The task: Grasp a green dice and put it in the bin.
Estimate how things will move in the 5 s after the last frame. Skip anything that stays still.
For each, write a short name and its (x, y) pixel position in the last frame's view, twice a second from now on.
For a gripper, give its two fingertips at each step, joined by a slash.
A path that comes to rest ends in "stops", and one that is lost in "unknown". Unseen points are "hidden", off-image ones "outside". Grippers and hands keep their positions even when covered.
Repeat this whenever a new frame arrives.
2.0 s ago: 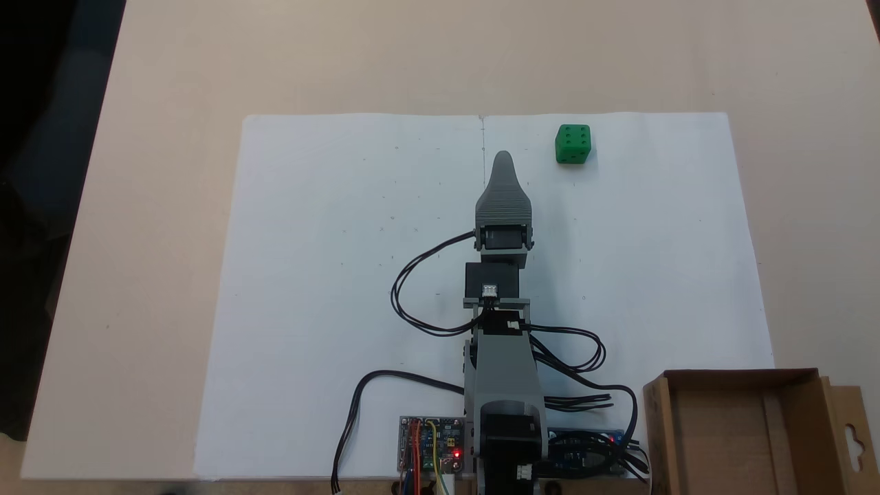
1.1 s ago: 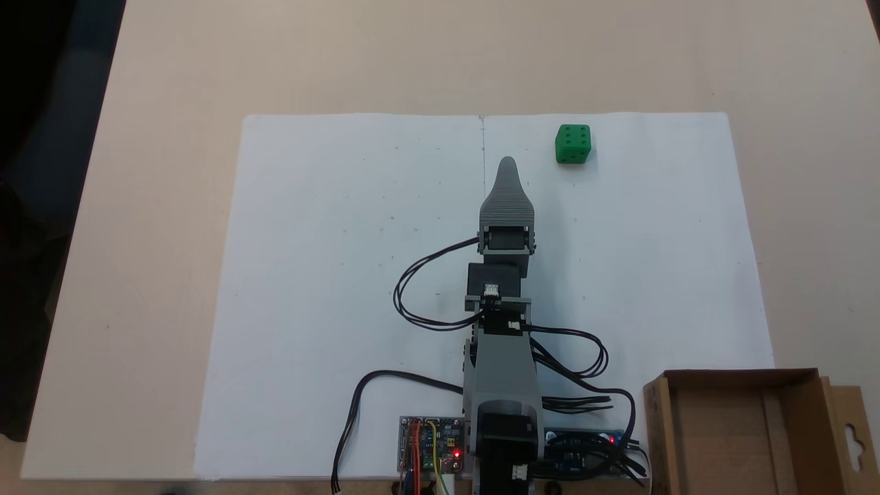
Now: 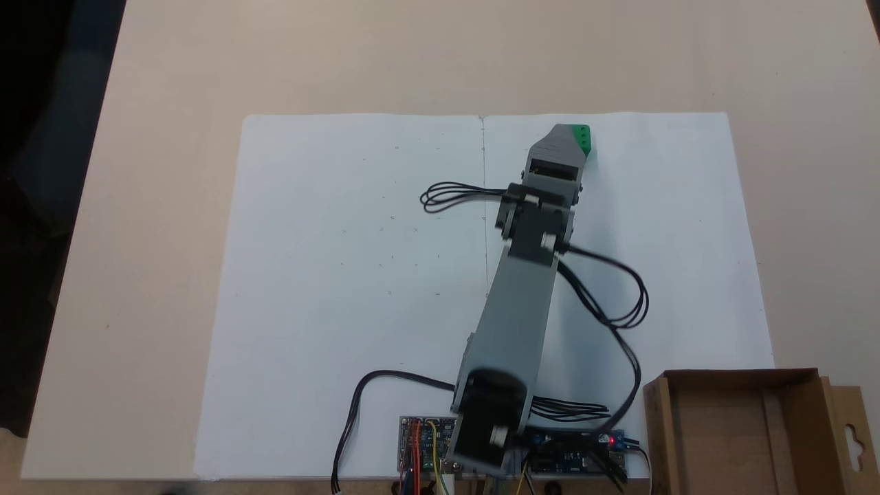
gripper: (560, 112)/(549, 155) (587, 84)/(574, 127) (587, 72)/(586, 116) (579, 91)/(580, 131) (578, 95)/(579, 134) (575, 102)/(577, 139) (574, 115)/(575, 144) (579, 125)/(579, 145) (712, 112)/(701, 138) (817, 219)/(789, 238) (842, 351)/(806, 358)

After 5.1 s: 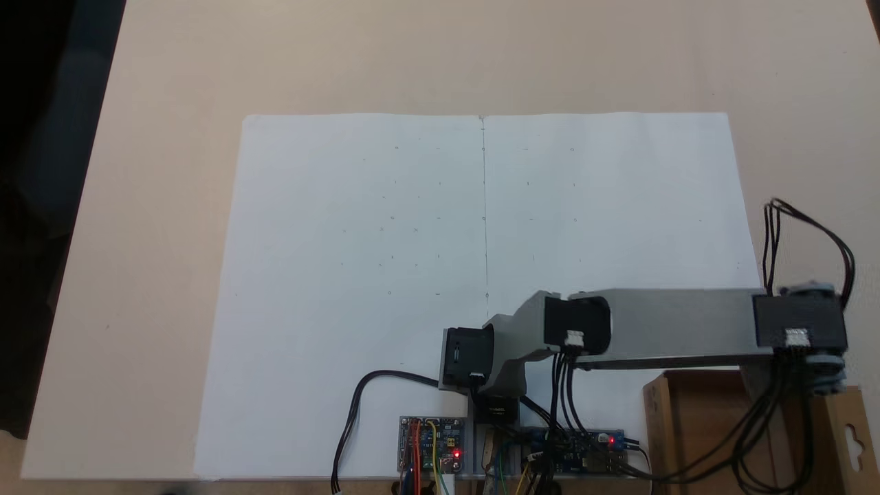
gripper: (840, 366)/(804, 372) (823, 433)/(788, 432) (841, 433)/(778, 431) outside/(825, 232) (664, 32)/(635, 85) (524, 98)/(516, 144) (503, 166)/(498, 207) (504, 175)/(498, 209) (511, 159)/(505, 182) (514, 157)/(508, 175) (514, 157)/(508, 175)

